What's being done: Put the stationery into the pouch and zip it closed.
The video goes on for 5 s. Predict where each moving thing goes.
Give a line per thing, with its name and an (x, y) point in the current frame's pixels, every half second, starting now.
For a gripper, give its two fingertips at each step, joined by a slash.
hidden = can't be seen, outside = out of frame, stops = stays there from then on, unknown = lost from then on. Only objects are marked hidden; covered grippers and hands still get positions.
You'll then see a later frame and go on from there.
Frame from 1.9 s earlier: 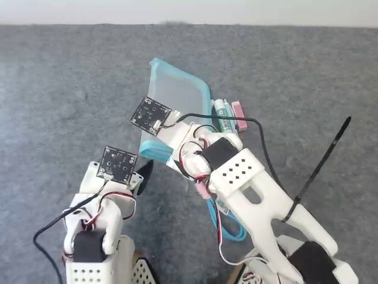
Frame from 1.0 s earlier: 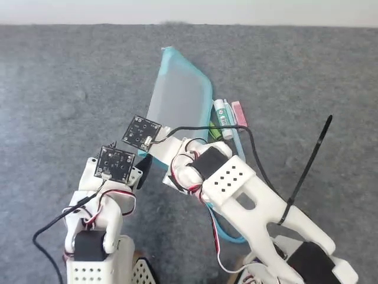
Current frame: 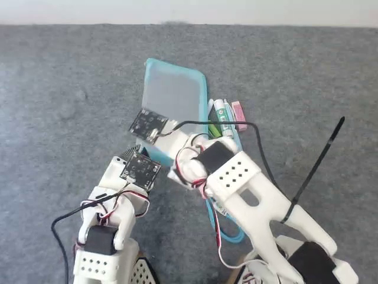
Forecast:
blue-edged mesh zipper pouch: (172, 117) (171, 119) (169, 119) (169, 119) (170, 119) (175, 121) (180, 122) (178, 127) (175, 137) (155, 136) (145, 134)
white pen: (198, 131) (198, 131) (198, 131) (198, 131) (198, 131) (198, 131) hidden hidden hidden (181, 129) (181, 129)
left gripper: (139, 146)/(146, 150) (107, 150)/(114, 152) (88, 153)/(95, 153) (90, 152)/(97, 152) (92, 152)/(99, 152) (92, 152)/(109, 151) (102, 152)/(136, 153) (118, 153)/(150, 161) (120, 154)/(150, 166) (117, 153)/(132, 159) (110, 152)/(116, 153)
right gripper: (177, 154)/(181, 149) (173, 157)/(180, 141) (169, 158)/(178, 136) (168, 158)/(176, 137) (169, 155)/(174, 141) (177, 151)/(179, 146) (183, 148)/(186, 143) (182, 153)/(185, 148) (179, 166)/(182, 161) (171, 172)/(175, 168) (179, 171)/(191, 153)

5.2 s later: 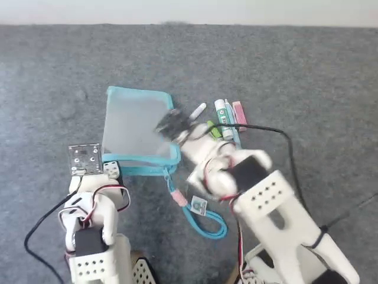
blue-edged mesh zipper pouch: (139, 131) (122, 127) (112, 126) (112, 127) (119, 126) (133, 125) (137, 125) (133, 120) (130, 115) (144, 123) (145, 122)
black pen with green cap: (227, 153) (227, 153) (227, 153) (227, 154) (217, 152) (188, 167) (169, 171) (156, 149) (142, 133) hidden (117, 123)
left gripper: (102, 153)/(106, 154) (84, 150)/(89, 151) (74, 148)/(79, 150) (74, 149)/(80, 150) (81, 146)/(86, 149) (93, 143)/(98, 147) (97, 141)/(102, 146) (101, 141)/(106, 145) (105, 141)/(110, 144) (109, 141)/(113, 145) (109, 141)/(114, 145)
right gripper: (198, 164)/(213, 148) (215, 160)/(230, 148) (226, 157)/(239, 150) (227, 158)/(236, 153) (220, 158)/(225, 154) (196, 174)/(199, 168) (176, 176)/(179, 170) (161, 154)/(164, 149) (145, 138)/(158, 125) (143, 125)/(157, 112) (215, 135)/(230, 127)

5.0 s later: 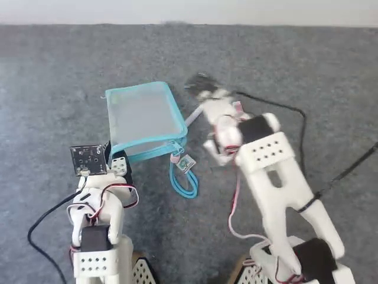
blue-edged mesh zipper pouch: (145, 122) (145, 122) (145, 122) (145, 122) (145, 122) (145, 122) (145, 122) (143, 121) (137, 118) (143, 121) (145, 122)
light blue pen: hidden hidden hidden (229, 143) (217, 154) (197, 173) (178, 175) (159, 148) (136, 125) (139, 126) (139, 127)
green and white glue stick: hidden (224, 120) (223, 120) (213, 123) (210, 124) (210, 124) (210, 124) hidden hidden (210, 124) (210, 124)
right gripper: (215, 135)/(230, 127) (230, 140)/(243, 134) (230, 141)/(242, 135) (229, 144)/(236, 140) (218, 157)/(222, 154) (200, 178)/(204, 173) (182, 180)/(185, 175) (163, 155)/(167, 150) (154, 132)/(161, 126) (197, 107)/(210, 101) (222, 103)/(238, 98)

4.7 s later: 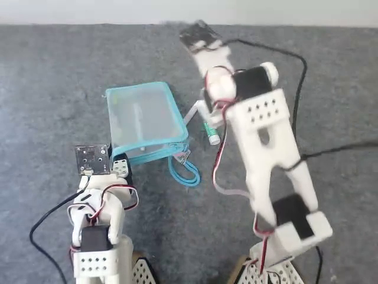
blue-edged mesh zipper pouch: (145, 122) (145, 122) (145, 122) (145, 122) (145, 122) (145, 122) (145, 122) (145, 122) (133, 118) (129, 118) (129, 116)
black pen with green cap: (118, 118) (118, 118) (118, 118) (118, 118) (118, 118) (118, 118) (118, 118) (118, 118) (110, 120) (107, 120) (107, 120)
light blue pen: (139, 127) (139, 127) (139, 127) (139, 127) (139, 127) (139, 127) (139, 127) (139, 127) (122, 124) (118, 124) (117, 123)
pink eraser: hidden (239, 116) (239, 116) (244, 116) (231, 126) (205, 145) (180, 172) (161, 147) hidden hidden hidden
right gripper: (214, 98)/(229, 91) (228, 107)/(244, 103) (229, 112)/(246, 108) (238, 113)/(249, 110) (226, 125)/(234, 121) (200, 145)/(208, 139) (175, 175)/(182, 166) (156, 150)/(163, 142) (142, 135)/(149, 128) (137, 131)/(148, 120) (135, 130)/(147, 118)

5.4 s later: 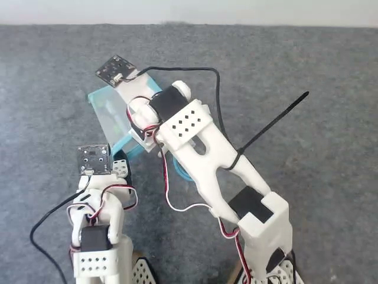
blue-edged mesh zipper pouch: (131, 115) (131, 115) (142, 121) stops
right gripper: (136, 128)/(148, 117) (133, 128)/(146, 116) (177, 116)/(191, 106) (196, 128)/(211, 119) (197, 130)/(212, 121) (202, 127)/(218, 118) (205, 125)/(221, 117) (205, 127)/(221, 119) (208, 126)/(224, 118) (204, 127)/(220, 119) (201, 131)/(214, 123)

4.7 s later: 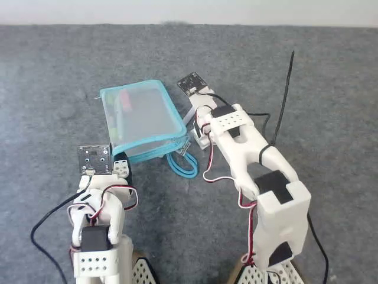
blue-edged mesh zipper pouch: (142, 121) (142, 121) (142, 121) (142, 121) (142, 121) (142, 121) (142, 121) (141, 121) (136, 120) (133, 119) (139, 120)
pink eraser: (126, 101) (126, 101) (126, 101) (126, 101) (126, 101) (126, 101) (126, 101) (124, 101) (118, 101) hidden (120, 101)
green and white glue stick: hidden hidden hidden (206, 129) (182, 149) (173, 164) (172, 162) (159, 151) (142, 132) (131, 131) (133, 118)
right gripper: (200, 130)/(216, 121) (201, 131)/(213, 125) (204, 131)/(215, 125) (204, 135)/(214, 128) (182, 157)/(190, 148) (173, 171)/(181, 162) (172, 170)/(180, 161) (159, 158)/(168, 150) (145, 141)/(155, 131) (145, 135)/(160, 122) (190, 114)/(207, 105)

